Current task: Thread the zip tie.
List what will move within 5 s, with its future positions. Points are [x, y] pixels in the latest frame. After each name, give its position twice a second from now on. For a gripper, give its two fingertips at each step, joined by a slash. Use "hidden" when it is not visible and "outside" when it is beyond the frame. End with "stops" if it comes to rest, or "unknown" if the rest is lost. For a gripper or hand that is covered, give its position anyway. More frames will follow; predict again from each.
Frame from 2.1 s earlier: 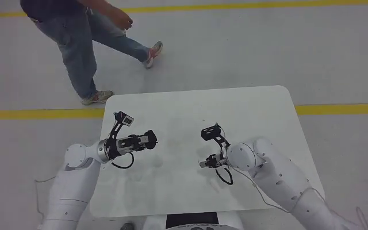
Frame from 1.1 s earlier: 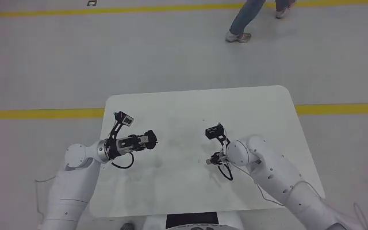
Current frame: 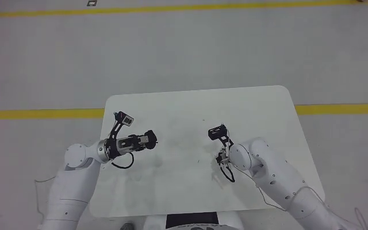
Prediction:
black zip tie: [151, 141] [151, 141] [151, 141] [151, 141] [151, 141] [151, 141] [155, 145] [160, 148] [164, 150] [165, 148] [171, 144]
left gripper: [155, 140]/[155, 143] [155, 140]/[155, 143] [155, 140]/[155, 143] [155, 140]/[155, 143] [155, 140]/[155, 143] [155, 140]/[155, 143] [159, 143]/[159, 146] [164, 147]/[164, 149] [168, 148]/[167, 151] [170, 145]/[169, 148] [175, 142]/[174, 145]
right gripper: [217, 161]/[223, 164] [218, 162]/[222, 164] [217, 162]/[221, 164] [216, 163]/[219, 164] [215, 163]/[218, 164] [218, 159]/[221, 158] [215, 152]/[218, 151] [211, 146]/[213, 143] [207, 139]/[209, 136] [205, 133]/[208, 131] [203, 135]/[205, 133]

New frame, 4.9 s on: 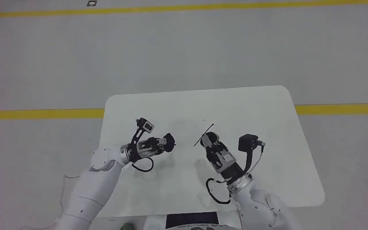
black zip tie: [204, 135] [202, 136] [200, 137] [199, 135] [198, 132] [199, 131] [200, 130] [198, 131] [196, 132] stops
black zip tie: [170, 144] [175, 143] [179, 143] [181, 142] stops
left gripper: [174, 142]/[173, 145] [179, 141]/[179, 144] [183, 140]/[183, 143] [185, 139]/[185, 142] stops
right gripper: [203, 135]/[206, 133] [201, 136]/[204, 135] [200, 137]/[202, 136] [199, 135]/[202, 134] [198, 132]/[201, 131] [199, 131]/[202, 130] [200, 130]/[202, 129] [198, 131]/[201, 130] [196, 132]/[199, 131] stops

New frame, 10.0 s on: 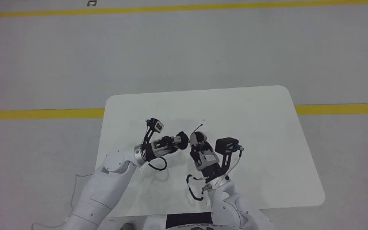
black zip tie: [193, 133] [194, 133] [194, 133] [194, 134] [194, 135] [193, 136] [193, 136] [197, 140] stops
right gripper: [193, 133]/[195, 132] [193, 133]/[196, 132] [194, 134]/[196, 132] [193, 134]/[196, 133] [193, 136]/[195, 135] [193, 137]/[195, 135] [192, 137]/[194, 136] [186, 139]/[210, 134] [191, 137]/[206, 134] [196, 135]/[201, 133] [194, 135]/[197, 134]

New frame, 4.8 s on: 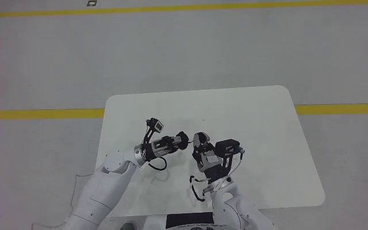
black zip tie: [198, 140] [194, 140] [197, 140] [199, 140] [200, 140] [202, 141] [205, 139] [208, 138] [209, 138] [205, 142] [203, 144]
black zip tie: [183, 142] [182, 142] [183, 141] [184, 141] [184, 141] [186, 141] [188, 140] [190, 139] [191, 139] [188, 143] [187, 144]
left gripper: [187, 139]/[187, 142] [187, 139]/[187, 142] [187, 139]/[187, 142] [186, 138]/[188, 143] [182, 133]/[188, 145] [179, 132]/[188, 146] [180, 136]/[187, 148] [180, 140]/[185, 150] stops
right gripper: [195, 135]/[199, 133] [192, 136]/[195, 135] [195, 134]/[198, 133] [196, 134]/[200, 132] [198, 134]/[201, 133] [201, 135]/[204, 133] [203, 133]/[206, 131] [206, 131]/[209, 129] [207, 131]/[210, 129] [203, 135]/[206, 134] [201, 137]/[203, 136]

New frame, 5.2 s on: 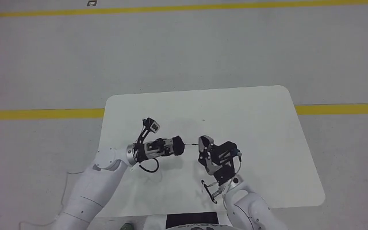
black zip tie: [203, 144] [205, 144] [205, 144] [202, 145] [200, 146] [199, 147] [196, 148] [197, 148] [197, 149] [196, 145] [194, 137]
black zip tie: [186, 144] [188, 144] [188, 144] [185, 145] [183, 146] [182, 147] [181, 148] [181, 148] [181, 150] [179, 147] [178, 142]
left gripper: [179, 139]/[183, 148] [178, 139]/[183, 147] [178, 138]/[183, 147] [180, 139]/[184, 147] [182, 141]/[185, 147] [184, 143]/[186, 148] [185, 144]/[186, 148] [185, 146]/[185, 148] [186, 148]/[186, 150] [185, 144]/[185, 147] [183, 139]/[183, 142]
right gripper: [200, 138]/[202, 136] [202, 138]/[205, 137] [202, 139]/[205, 137] [199, 140]/[201, 138] [196, 140]/[198, 139] [195, 141]/[197, 139] [192, 143]/[194, 141] [193, 143]/[195, 141] [192, 143]/[194, 141] [188, 144]/[200, 138] [180, 150]/[213, 133]

